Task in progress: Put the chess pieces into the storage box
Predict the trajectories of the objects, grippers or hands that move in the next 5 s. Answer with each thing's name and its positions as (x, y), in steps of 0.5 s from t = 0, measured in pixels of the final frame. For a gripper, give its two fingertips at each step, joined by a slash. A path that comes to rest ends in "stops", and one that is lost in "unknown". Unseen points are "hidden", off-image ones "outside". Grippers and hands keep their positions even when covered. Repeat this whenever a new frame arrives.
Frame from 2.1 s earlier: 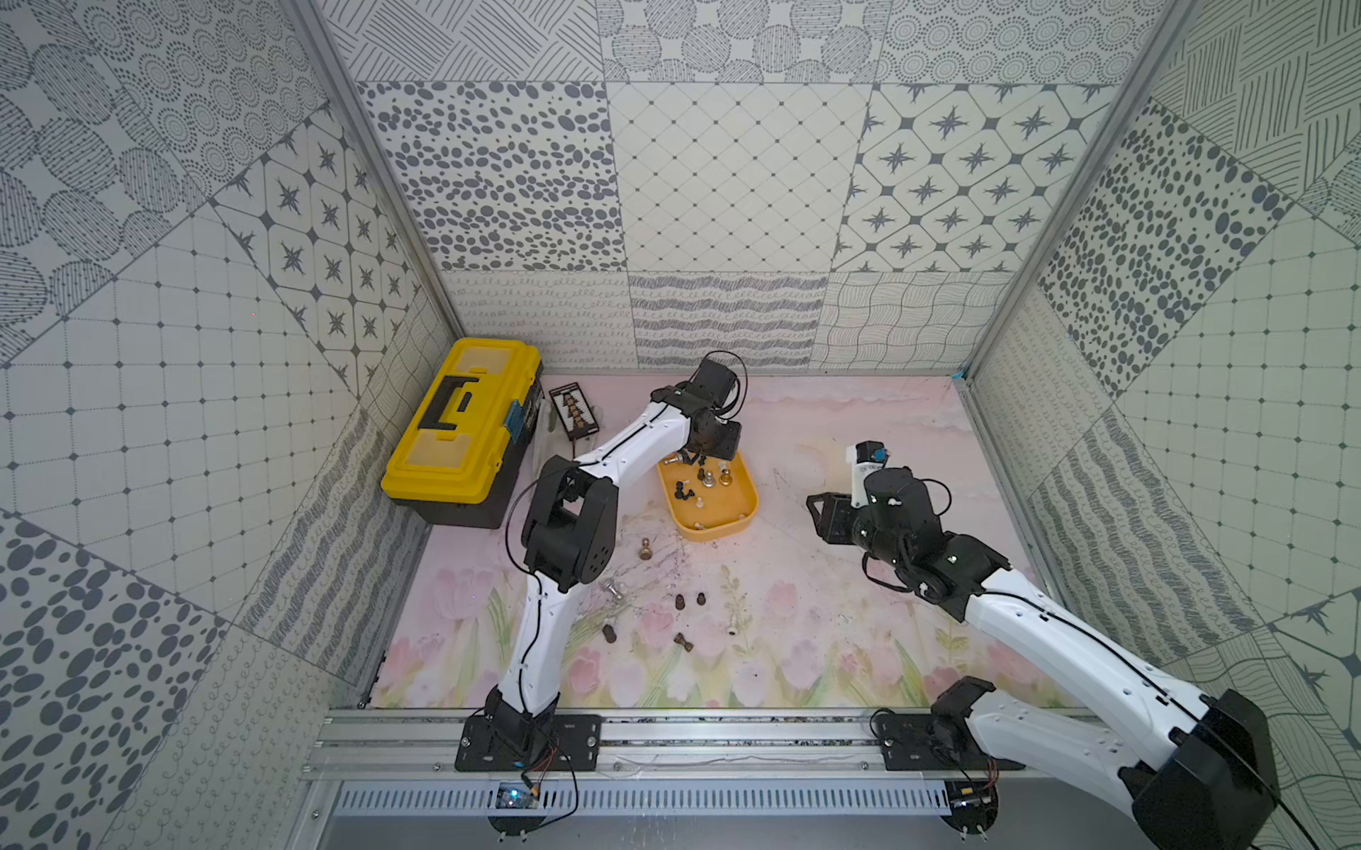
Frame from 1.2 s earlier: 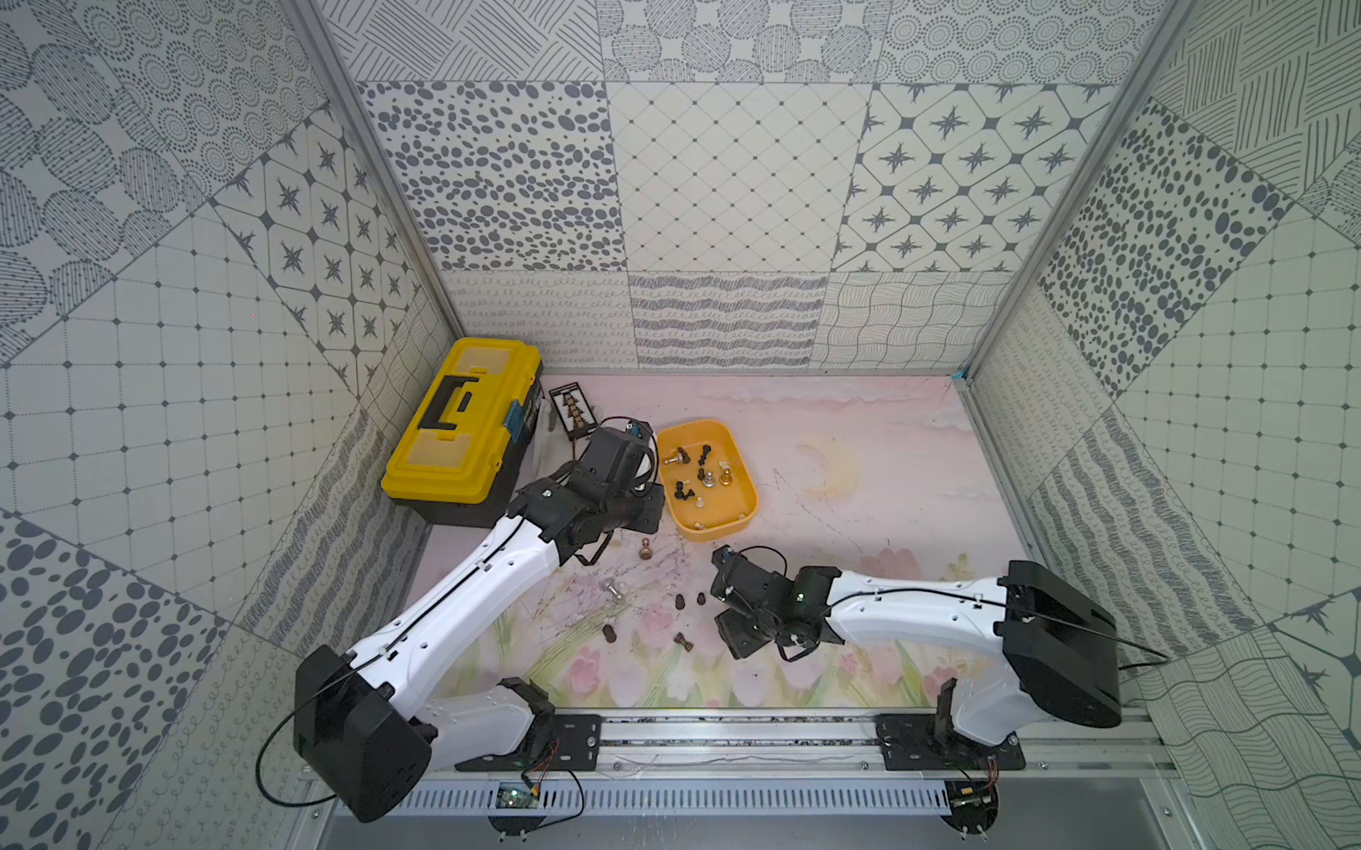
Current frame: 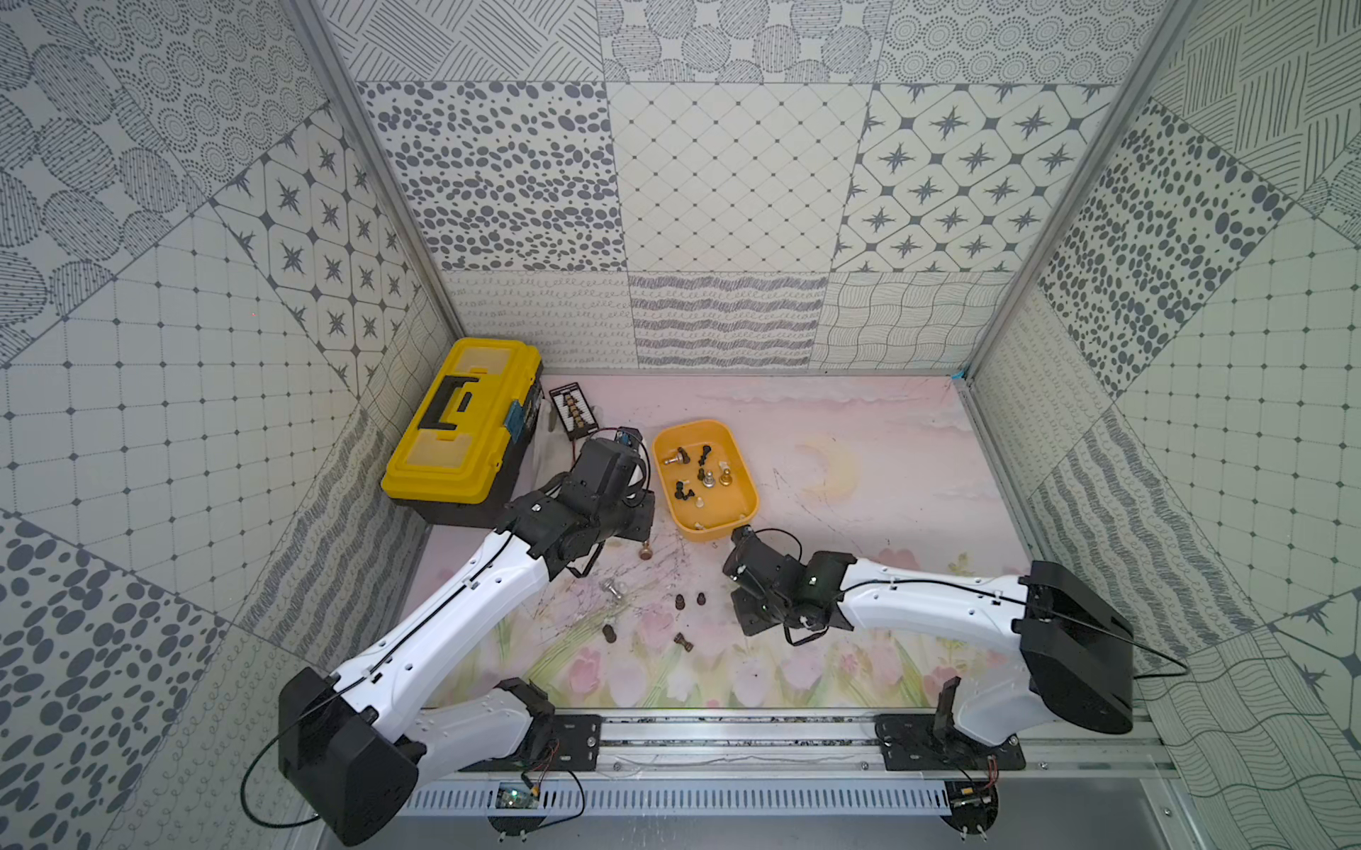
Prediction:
left gripper: (625, 529)/(644, 535) (621, 535)/(640, 542) (625, 535)/(644, 542) (655, 559)/(672, 569) (662, 602)/(679, 612) (666, 605)/(685, 614) (676, 599)/(684, 605) (672, 591)/(681, 597) (676, 557)/(684, 561) (700, 473)/(708, 476) (700, 466)/(708, 468)
right gripper: (744, 616)/(740, 608) (717, 484)/(715, 476) (719, 499)/(715, 484) (753, 521)/(746, 501) (772, 527)/(766, 508) stops

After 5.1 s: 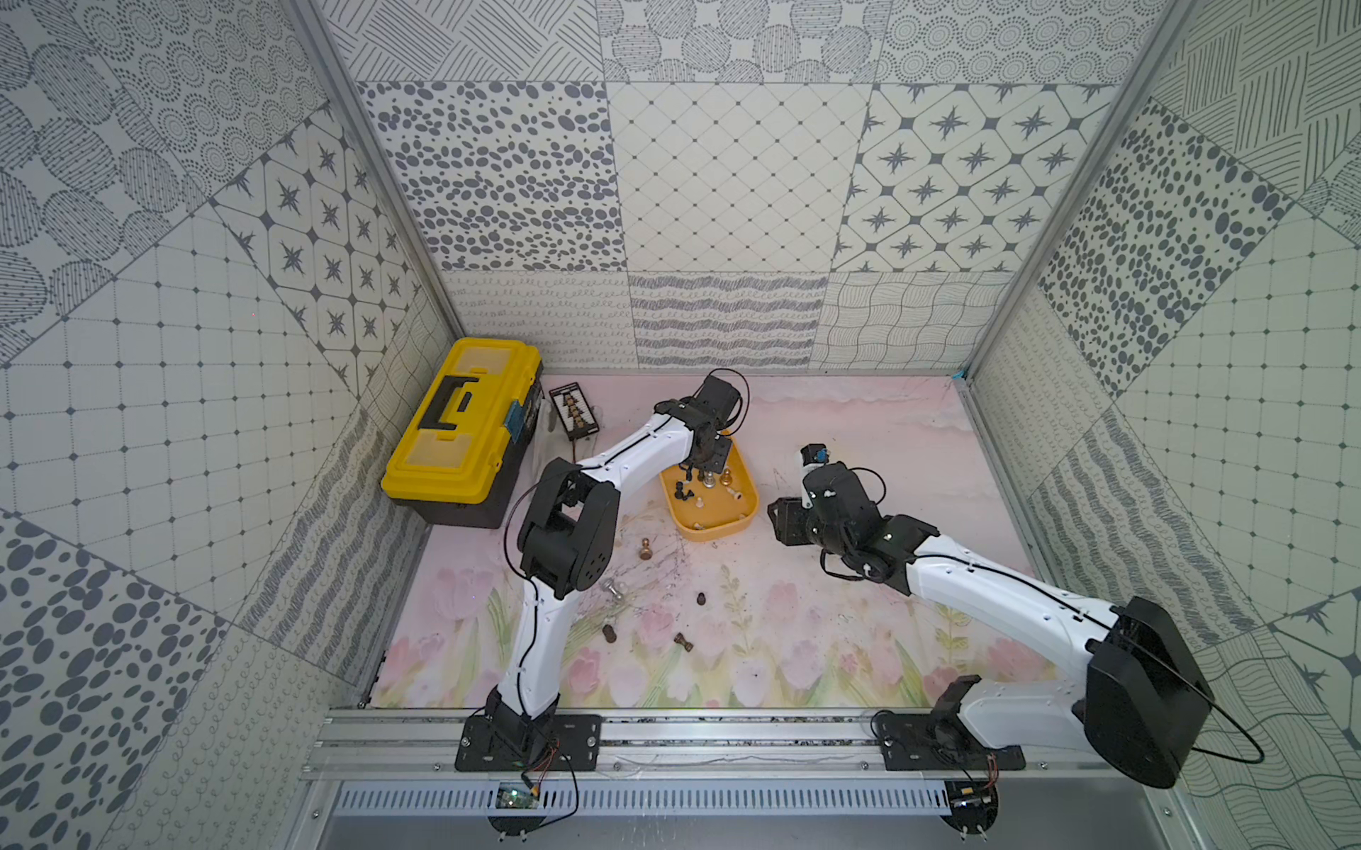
left gripper: (700, 465)/(708, 467) (689, 465)/(708, 471) (686, 461)/(705, 467) (661, 477)/(680, 483) (629, 516)/(649, 522) (615, 536)/(635, 543) (615, 538)/(634, 544) (615, 538)/(634, 544) (617, 537)/(636, 543) stops
right gripper: (776, 525)/(770, 506) (773, 525)/(767, 506) (763, 538)/(756, 519) (715, 600)/(704, 583) (699, 619)/(686, 602) (701, 624)/(689, 607) (701, 612)/(691, 598) (704, 603)/(698, 595) (710, 543)/(707, 534) (722, 472)/(720, 464) (718, 476)/(715, 465)

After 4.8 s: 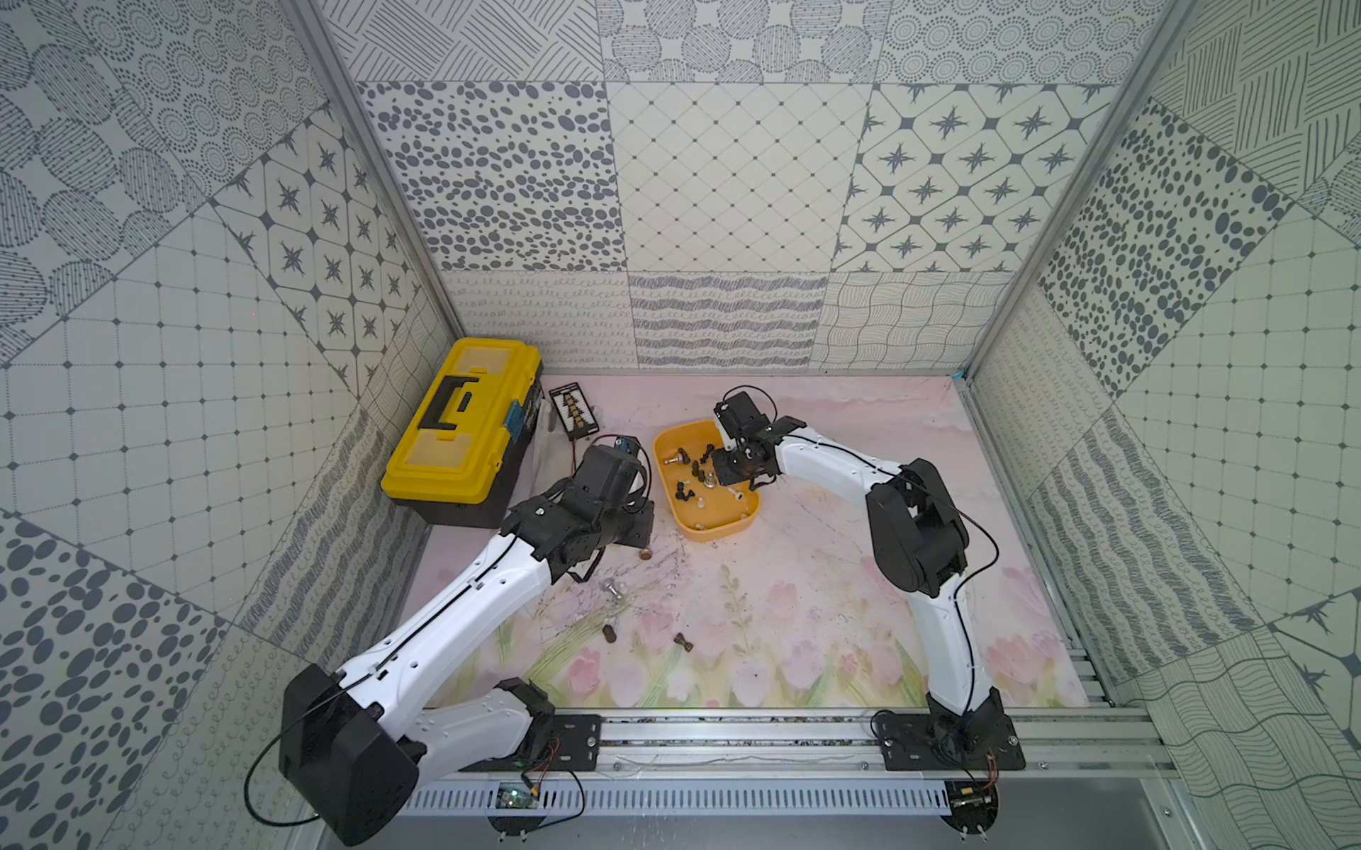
left gripper: (625, 538)/(644, 544) (627, 538)/(646, 544) (643, 568)/(660, 577) (652, 613)/(670, 624) (646, 623)/(665, 632) (625, 593)/(644, 597) (636, 557)/(655, 561) (642, 548)/(653, 550) (644, 537)/(654, 539) (646, 525)/(655, 527) (685, 467)/(693, 470)
right gripper: (719, 474)/(717, 465) (717, 480)/(712, 463) (742, 483)/(738, 465) (755, 487)/(751, 468) (757, 490)/(751, 471) (757, 491)/(751, 472) (757, 491)/(751, 472) (757, 491)/(751, 472) (760, 489)/(755, 470) (763, 487)/(759, 467) (778, 484)/(774, 465)

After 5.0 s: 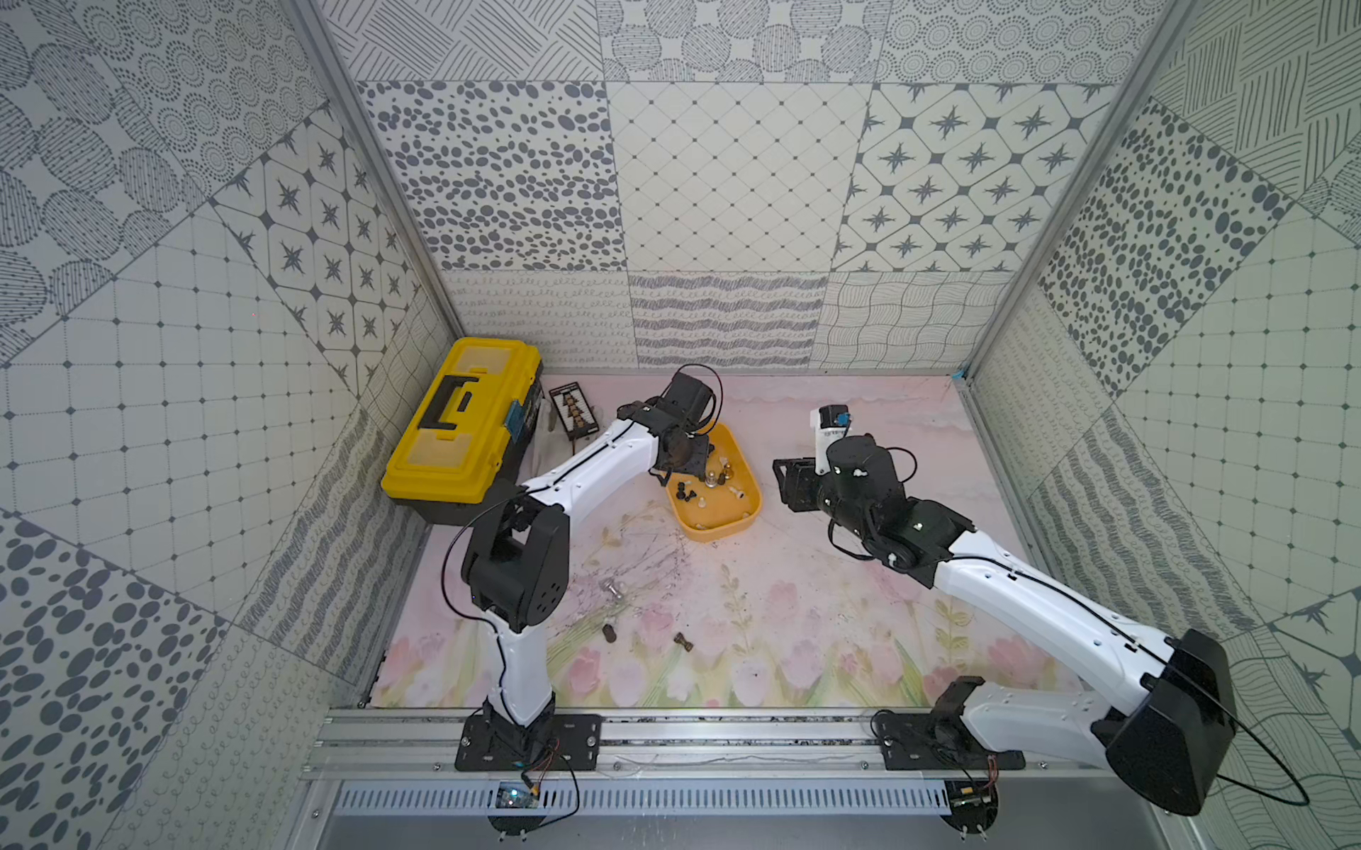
black chess pawn: (683, 640) (683, 640) (683, 640) (683, 640) hidden hidden hidden hidden hidden hidden (712, 499)
left gripper: (685, 467)/(693, 470) (695, 457)/(704, 459) (686, 456)/(706, 461) (666, 471)/(685, 478) (621, 516)/(640, 523) (601, 533)/(620, 540) (598, 533)/(617, 540) (599, 537)/(618, 543) (600, 540)/(620, 547) (604, 551)/(623, 557) (607, 566)/(626, 570)
right gripper: (778, 484)/(774, 465) (778, 484)/(774, 465) (766, 501)/(759, 482) (720, 581)/(709, 564) (690, 675)/(675, 660) (684, 663)/(673, 648) (683, 654)/(676, 646) (703, 565)/(698, 556) (718, 492)/(714, 484) (723, 493)/(718, 482) (734, 498)/(728, 482)

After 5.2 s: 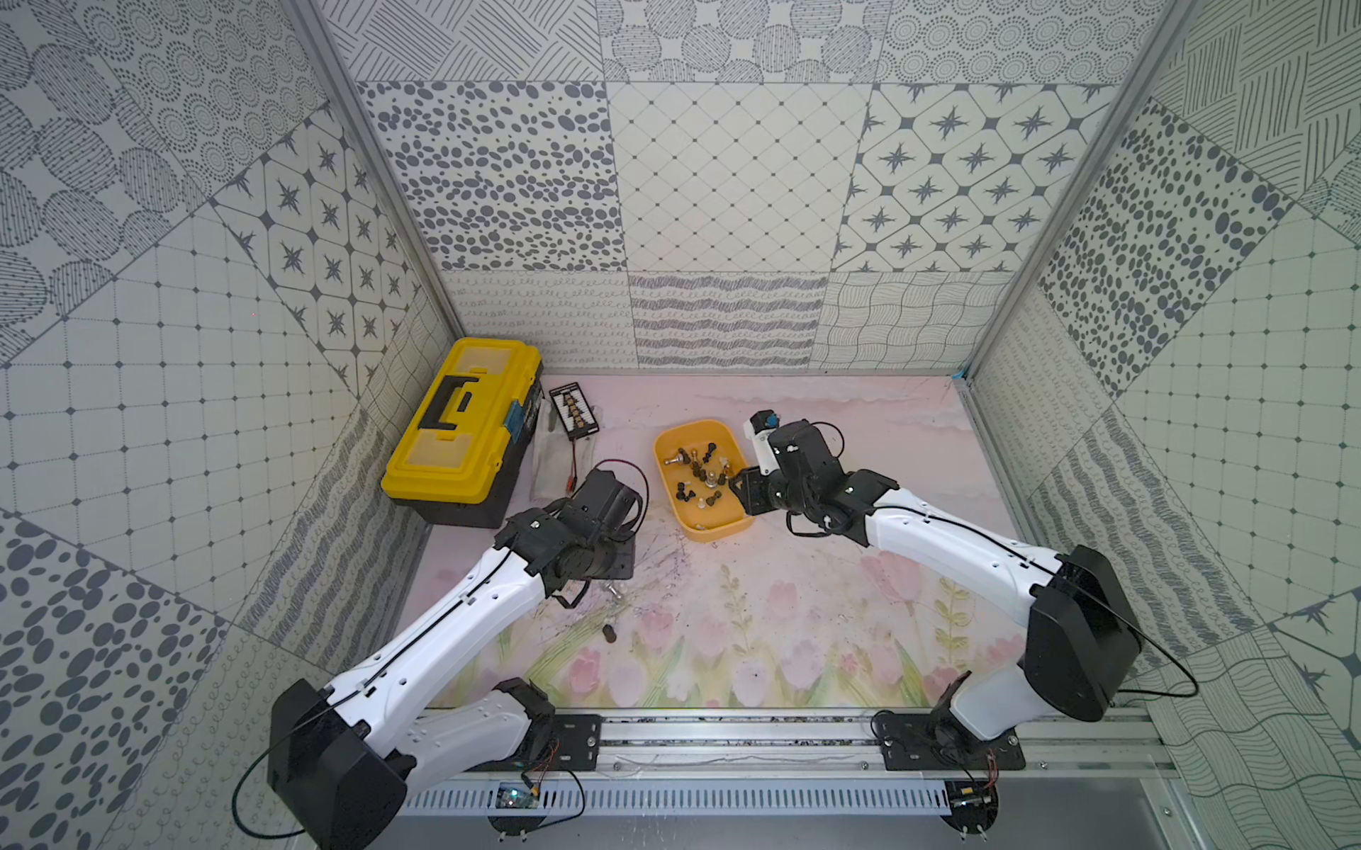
stout black chess piece: (608, 633) hidden hidden hidden hidden hidden hidden hidden hidden hidden (732, 506)
left gripper: (608, 572)/(627, 576) (598, 625)/(617, 627) (597, 635)/(616, 636) (599, 635)/(618, 634) (602, 634)/(617, 632) (606, 629)/(617, 627) (627, 591)/(638, 592) (687, 511)/(697, 513) (720, 492)/(733, 494) (714, 487)/(732, 492) (696, 485)/(715, 492)
right gripper: (738, 499)/(732, 482) (743, 508)/(737, 491) (744, 510)/(738, 493) (744, 510)/(738, 493) (744, 510)/(738, 493) (745, 510)/(738, 493) (749, 510)/(742, 493) (761, 500)/(755, 483) (778, 495)/(772, 478) (775, 498)/(768, 481) (758, 513)/(751, 496)

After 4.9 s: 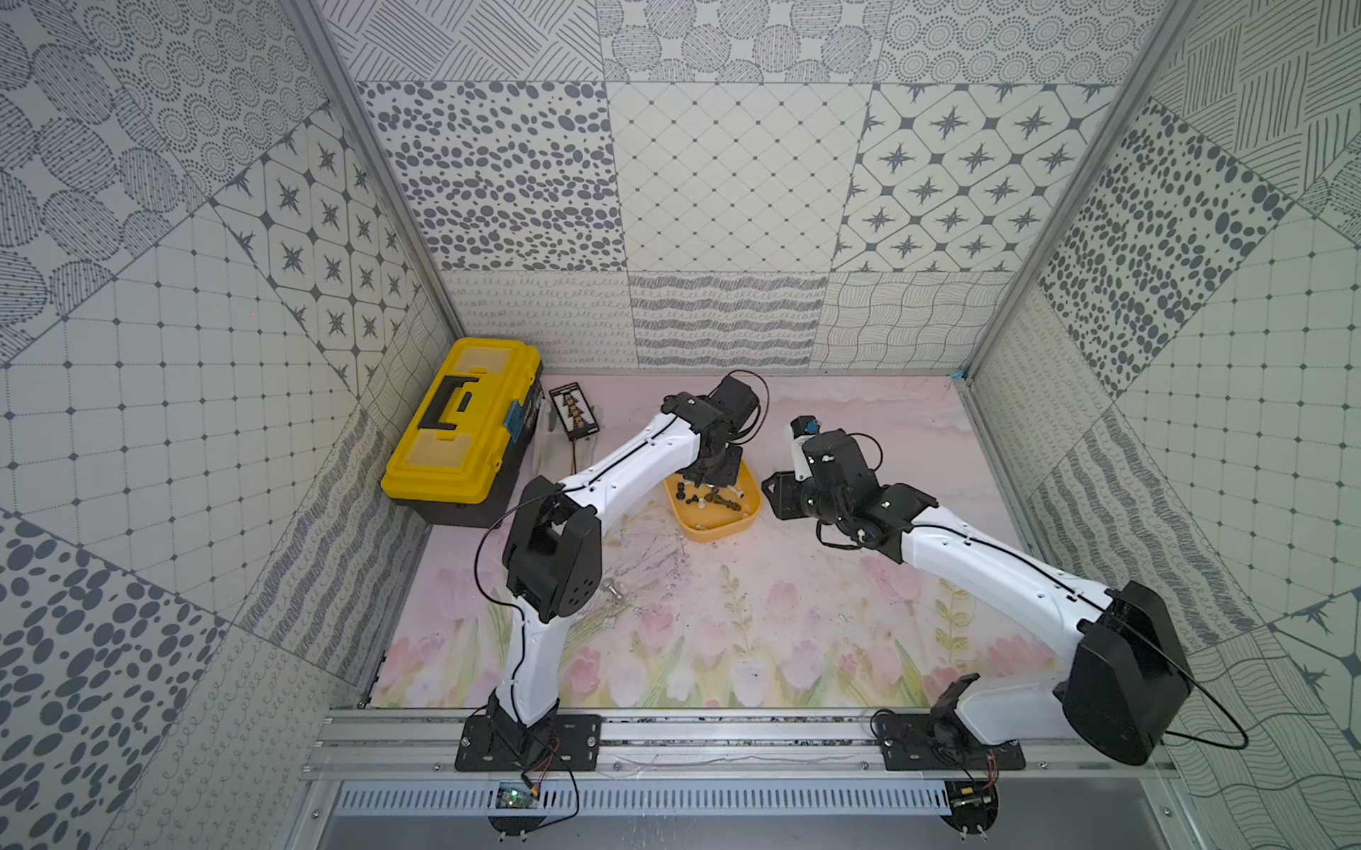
silver chess piece: (619, 595) (619, 595) (619, 595) (619, 595) (619, 595) (619, 595) hidden hidden (723, 489) stops
left gripper: (708, 478)/(727, 484) (649, 514)/(668, 521) (583, 548)/(602, 546) (564, 563)/(581, 555) (564, 563)/(581, 555) (565, 563)/(582, 555) (570, 563)/(587, 555) (581, 563)/(598, 557) (595, 574)/(612, 569) (600, 589)/(619, 586) (604, 586)/(619, 584)
right gripper: (770, 501)/(763, 484) (710, 559)/(700, 542) (646, 608)/(634, 593) (632, 601)/(619, 587) (625, 597)/(617, 589) (627, 595)/(620, 589) (634, 561)/(627, 555) (710, 502)/(706, 493) (725, 493)/(723, 485) stops

